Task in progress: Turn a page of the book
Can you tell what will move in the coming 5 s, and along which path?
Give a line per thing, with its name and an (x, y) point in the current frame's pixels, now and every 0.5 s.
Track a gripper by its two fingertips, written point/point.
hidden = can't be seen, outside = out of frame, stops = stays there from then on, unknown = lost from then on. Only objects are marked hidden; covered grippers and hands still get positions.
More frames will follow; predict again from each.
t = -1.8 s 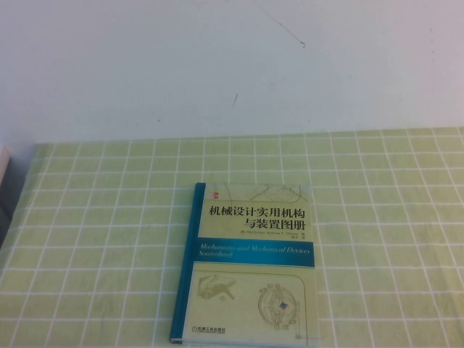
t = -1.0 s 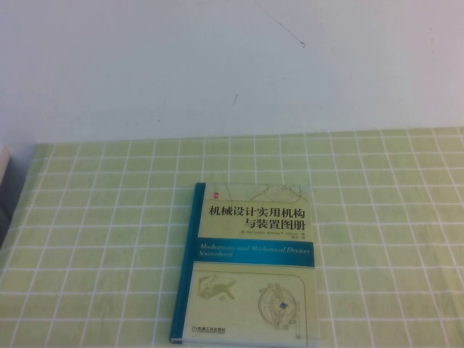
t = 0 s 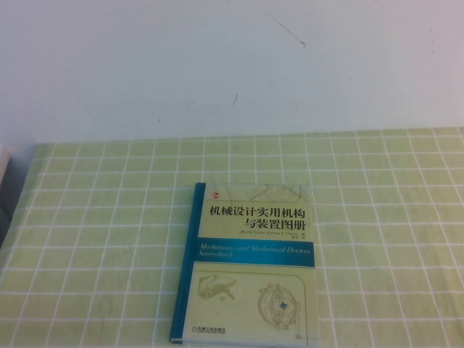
robot's left gripper: outside outside outside (24, 259)/(24, 259) (117, 261)/(117, 261) (149, 258)/(149, 258) (158, 295)/(158, 295) (177, 282)/(177, 282) (185, 269)/(185, 269) (177, 258)/(177, 258) (186, 280)/(186, 280)
robot's right gripper: outside outside outside outside (460, 266)/(460, 266) (354, 305)/(356, 304) (308, 280)/(332, 279) (308, 267)/(332, 270) (304, 276)/(328, 281) (302, 274)/(325, 276) (304, 271)/(328, 273)

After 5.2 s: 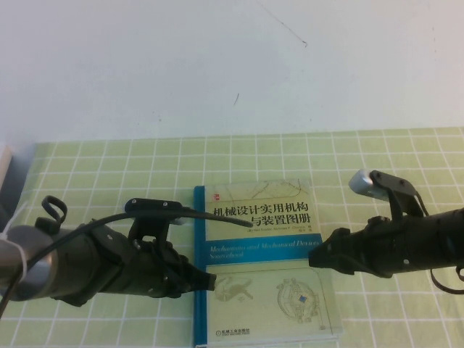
beige and blue hardcover book: (262, 265) (259, 265) (254, 261) (244, 254) (260, 251) (261, 255) (262, 261) (262, 261) (264, 260) (268, 257) (276, 256)
robot's left gripper: (189, 277)/(189, 277) (188, 263)/(188, 263) (188, 264)/(188, 264) (179, 257)/(179, 257) (196, 273)/(196, 273) (196, 262)/(196, 262) (200, 245)/(200, 245) (183, 237)/(183, 237) (199, 244)/(199, 244) (204, 245)/(204, 245) (210, 250)/(210, 250)
robot's right gripper: (311, 261)/(335, 264) (300, 266)/(319, 269) (299, 260)/(317, 262) (276, 236)/(288, 237) (286, 243)/(302, 241) (281, 266)/(296, 263) (312, 237)/(332, 237) (319, 274)/(339, 272) (316, 280)/(334, 278) (304, 269)/(318, 270) (302, 257)/(318, 258)

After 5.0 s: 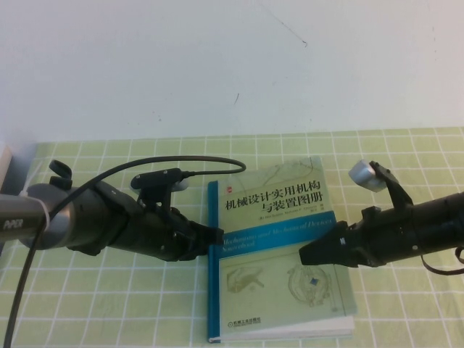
robot's right gripper: (302, 257)/(318, 258) (319, 259)/(339, 257) (317, 274)/(336, 273) (306, 261)/(322, 262) (290, 239)/(300, 244) (295, 246)/(307, 249) (300, 243)/(315, 246) (298, 245)/(313, 248) (302, 248)/(318, 251) (303, 246)/(320, 249) (309, 247)/(326, 249)

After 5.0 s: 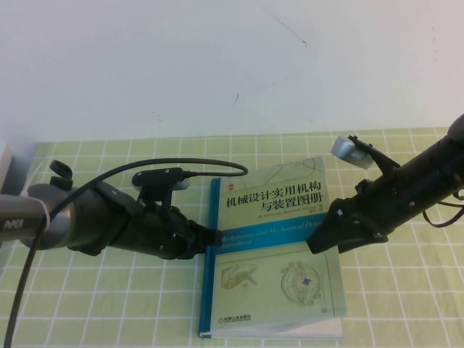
robot's right gripper: (309, 247)/(326, 249) (309, 248)/(325, 250) (309, 248)/(326, 250) (306, 247)/(325, 249) (306, 247)/(325, 249) (304, 244)/(323, 246) (311, 250)/(330, 252) (294, 232)/(311, 236) (285, 234)/(298, 238) (291, 246)/(304, 249) (292, 264)/(306, 268)

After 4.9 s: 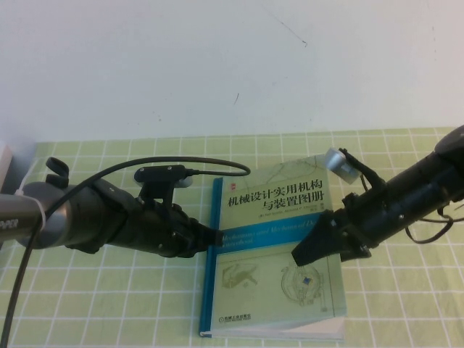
beige and blue hardcover book: (274, 253) (276, 250) (274, 249) (271, 247) (270, 245) (269, 244) (267, 243) (253, 239) (248, 237) (242, 233) (234, 229)
robot's left gripper: (210, 246)/(210, 246) (215, 238)/(215, 238) (219, 197)/(219, 197) (248, 245)/(248, 245) (362, 345)/(363, 345) (322, 305)/(322, 305) (311, 314)/(311, 314) (290, 279)/(290, 279) (235, 261)/(235, 261) (226, 251)/(226, 251) (206, 231)/(206, 231)
robot's right gripper: (295, 259)/(309, 263) (281, 244)/(292, 252) (275, 232)/(285, 241) (268, 212)/(279, 221) (248, 225)/(261, 232) (247, 222)/(259, 228) (245, 222)/(258, 228) (220, 214)/(234, 215) (226, 211)/(240, 208) (306, 173)/(311, 164) (310, 228)/(310, 228)

